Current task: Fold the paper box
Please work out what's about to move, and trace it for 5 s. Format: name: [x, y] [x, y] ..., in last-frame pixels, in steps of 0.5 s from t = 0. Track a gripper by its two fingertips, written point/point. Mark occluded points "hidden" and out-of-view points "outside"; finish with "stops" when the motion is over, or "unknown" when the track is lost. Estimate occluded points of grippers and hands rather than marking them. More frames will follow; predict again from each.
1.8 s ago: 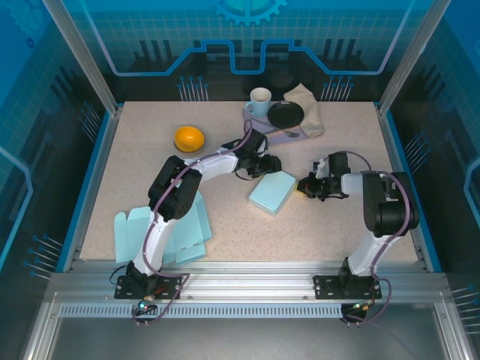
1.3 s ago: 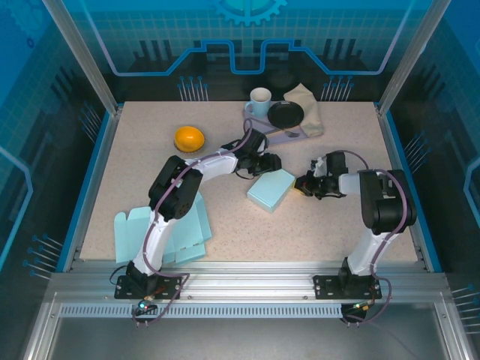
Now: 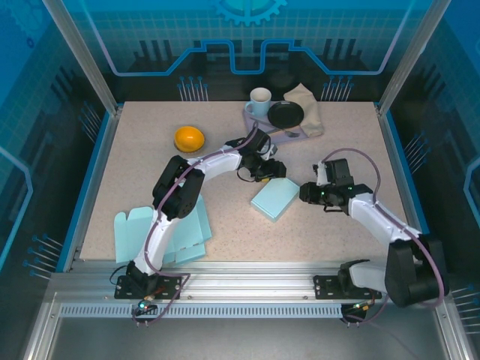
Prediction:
closed light blue paper box: [275, 199] [275, 199] [279, 194] [302, 178] [327, 164] [326, 160] stops
light blue paper box blank with flaps: [167, 228] [167, 228] [167, 228] [167, 228] [167, 228] [167, 228] [167, 228] [167, 228] [167, 228] [167, 224] [197, 203]
robot's left gripper: [272, 180]/[284, 178] [243, 155]/[256, 151] [198, 180]/[214, 175] [175, 189]/[192, 182] [170, 198]/[187, 191] [168, 205]/[185, 197] [182, 216]/[199, 209] [189, 217]/[207, 214] [194, 211]/[208, 209] [197, 201]/[197, 201] [194, 163]/[195, 163]
robot's right gripper: [301, 193]/[308, 194] [280, 192]/[292, 184] [273, 201]/[282, 191] [301, 178]/[314, 174] [327, 160]/[340, 161] [320, 157]/[333, 163] [298, 149]/[314, 149] [303, 164]/[319, 163] [303, 170]/[318, 167] [299, 170]/[315, 166] [255, 178]/[265, 164]

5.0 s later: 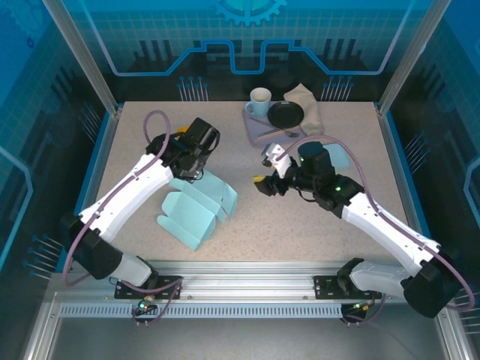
light blue paper box blank with flaps: [197, 203] [200, 214] [201, 216] [205, 217] [209, 218] [238, 210] [250, 218] [252, 222] stops
robot's left gripper: [194, 163]/[195, 163] [192, 175]/[193, 174] [193, 177]/[193, 177] [201, 179]/[201, 178] [204, 180]/[207, 174] [178, 175]/[197, 166] [197, 185]/[214, 188] [209, 191]/[224, 195] [223, 198]/[225, 199] stops
robot's right gripper: [255, 178]/[264, 164] [216, 187]/[223, 170] [224, 185]/[228, 172] [231, 193]/[232, 184] [238, 185]/[238, 185] [264, 174]/[264, 174] [270, 181]/[270, 181] [270, 181]/[270, 181] [270, 182]/[270, 182] [268, 190]/[267, 181] [270, 187]/[270, 187]

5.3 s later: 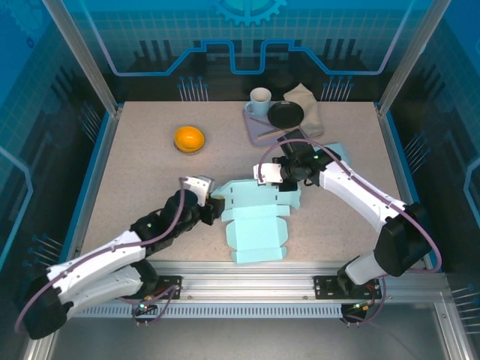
light blue paper box blank with flaps: [255, 217] [254, 211] [253, 206] [253, 206] [254, 208] [254, 208] [252, 206] [253, 205] [254, 205] [256, 205] [260, 207]
robot's left gripper: [212, 194]/[223, 198] [182, 197]/[192, 194] [198, 175]/[211, 173] [217, 173]/[230, 162] [225, 181]/[237, 170] [234, 181]/[242, 173] [237, 175]/[238, 174] [221, 178]/[230, 170] [227, 197]/[238, 194] [218, 199]/[232, 197] [220, 197]/[234, 195]

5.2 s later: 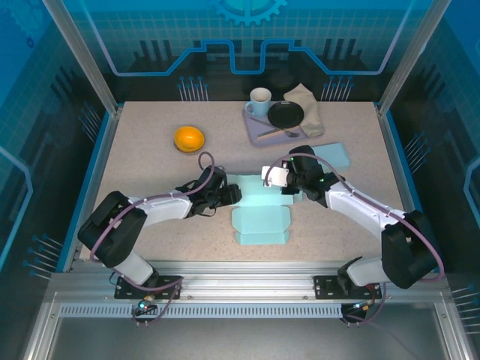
light blue paper box blank with flaps: [261, 207] [255, 194] [254, 194] [253, 194] [253, 194] [255, 196] [257, 197] [255, 195] [257, 202] [255, 205] [257, 206]
robot's left gripper: [224, 197]/[238, 194] [224, 193]/[237, 191] [227, 187]/[238, 188] [221, 185]/[232, 186] [224, 184]/[233, 185] [233, 187]/[243, 187] [239, 191]/[249, 189] [217, 174]/[229, 173] [186, 185]/[198, 183] [202, 184]/[212, 184] [212, 193]/[221, 195]

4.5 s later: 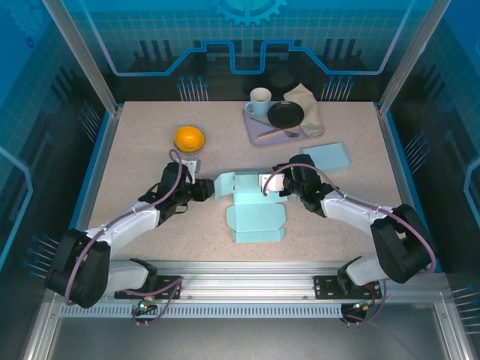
light blue paper box blank with flaps: [255, 205] [257, 206] [257, 208] [256, 208] [255, 207] [253, 207] [250, 209] [250, 210] [249, 209] [247, 208] [244, 206]
robot's left gripper: [202, 184]/[212, 184] [212, 193]/[221, 195] [219, 194]/[228, 197] [221, 194]/[231, 197] [225, 193]/[236, 197] [221, 195]/[232, 200] [215, 198]/[227, 203] [219, 193]/[231, 199] [218, 187]/[231, 193] [216, 182]/[229, 187] [219, 181]/[224, 183]
robot's right gripper: [273, 171]/[273, 171] [270, 173]/[270, 173] [270, 174]/[270, 174] [268, 173]/[268, 173] [269, 173]/[269, 173] [266, 176]/[266, 176] stops

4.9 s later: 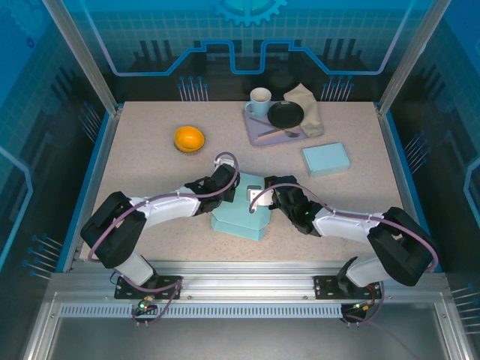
robot's left gripper: [219, 182]/[225, 183] [216, 183]/[226, 185] [211, 186]/[225, 190] [214, 192]/[228, 198] [221, 191]/[233, 197] [220, 187]/[226, 190] [221, 184]/[224, 185] [211, 184]/[223, 186] [209, 184]/[226, 188] [210, 187]/[226, 191] [218, 184]/[225, 186]

